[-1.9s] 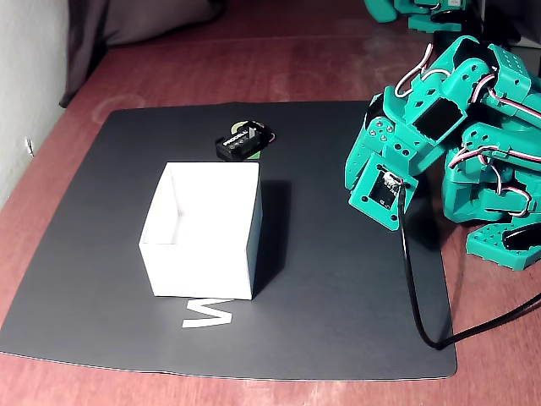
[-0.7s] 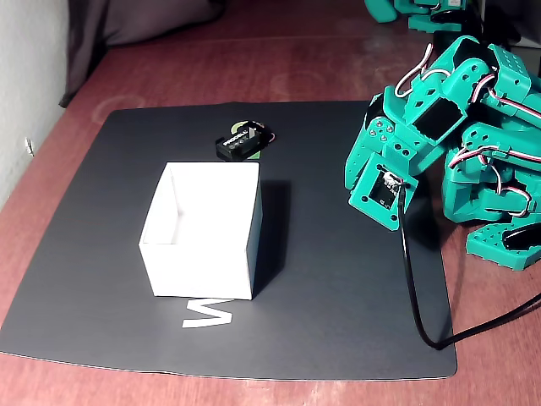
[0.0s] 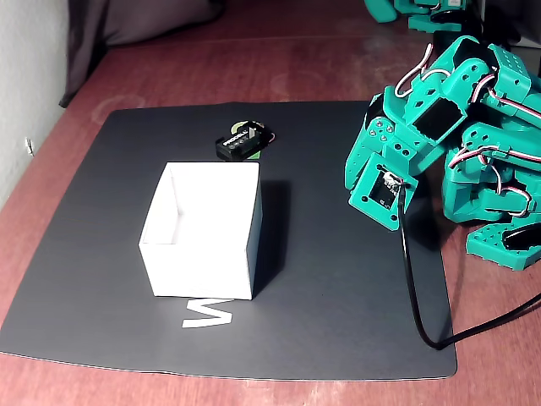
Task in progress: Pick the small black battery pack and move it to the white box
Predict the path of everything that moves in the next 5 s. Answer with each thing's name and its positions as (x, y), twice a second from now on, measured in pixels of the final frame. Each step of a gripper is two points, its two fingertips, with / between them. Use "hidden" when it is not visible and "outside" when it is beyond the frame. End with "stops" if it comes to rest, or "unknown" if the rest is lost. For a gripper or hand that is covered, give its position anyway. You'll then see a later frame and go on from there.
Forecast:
gripper: (348, 190)/(348, 190) (348, 190)/(348, 190) (348, 190)/(348, 190) (348, 190)/(348, 190) (343, 172)/(343, 172) (282, 68)/(282, 68) (259, 65)/(258, 65) (235, 66)/(235, 66) (247, 89)/(235, 82) (240, 101)/(221, 83) (241, 127)/(219, 112)

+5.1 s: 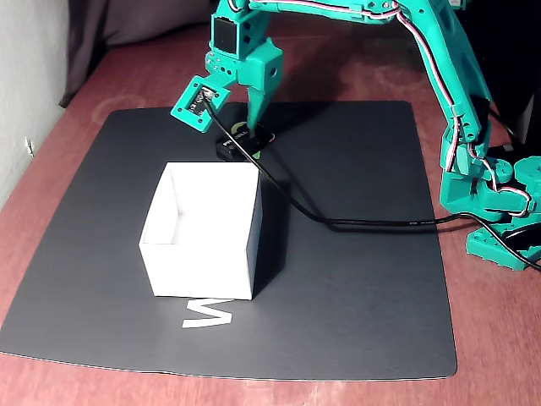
gripper: (244, 130)/(223, 115) (243, 143)/(222, 128) (257, 159)/(234, 147) (255, 159)/(235, 145) (244, 161)/(224, 146) (248, 164)/(232, 153) (251, 163)/(238, 154) (254, 163)/(243, 155) (259, 161)/(248, 153) stops

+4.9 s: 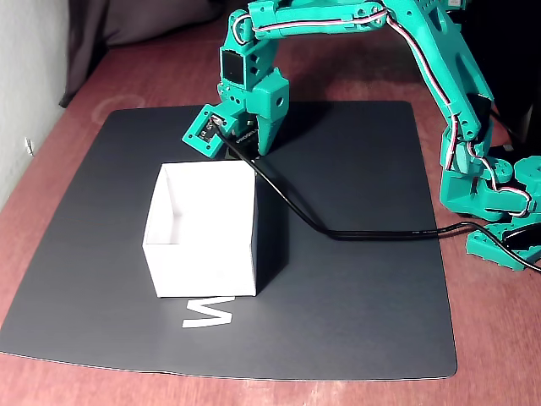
small black battery pack: (248, 140) (243, 128) (229, 97) (185, 72) (161, 101) (171, 153) (206, 183) (211, 195) (212, 200) (211, 201) (200, 217)
gripper: (260, 156)/(250, 149) (256, 147)/(246, 139) (228, 113)/(217, 103) (180, 71)/(165, 60) (147, 96)/(129, 93) (173, 152)/(165, 162) (210, 183)/(202, 194) (216, 194)/(204, 202) (218, 209)/(199, 209) (219, 210)/(199, 206) (218, 210)/(193, 205)

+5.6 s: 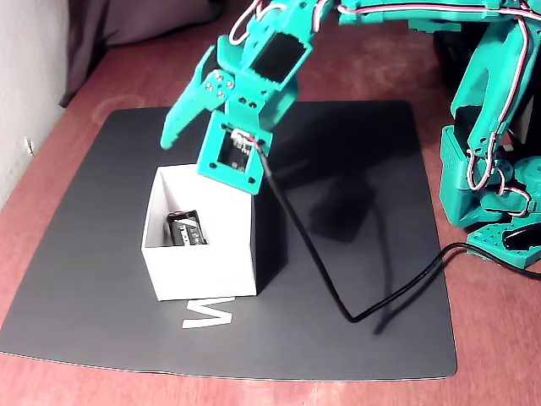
gripper: (196, 159)/(172, 146) (272, 119)/(247, 103) (323, 136)/(302, 118) (341, 179)/(320, 164) (347, 204)/(326, 191) (344, 203)/(324, 189) (345, 202)/(338, 197) (346, 201)/(345, 201) stops

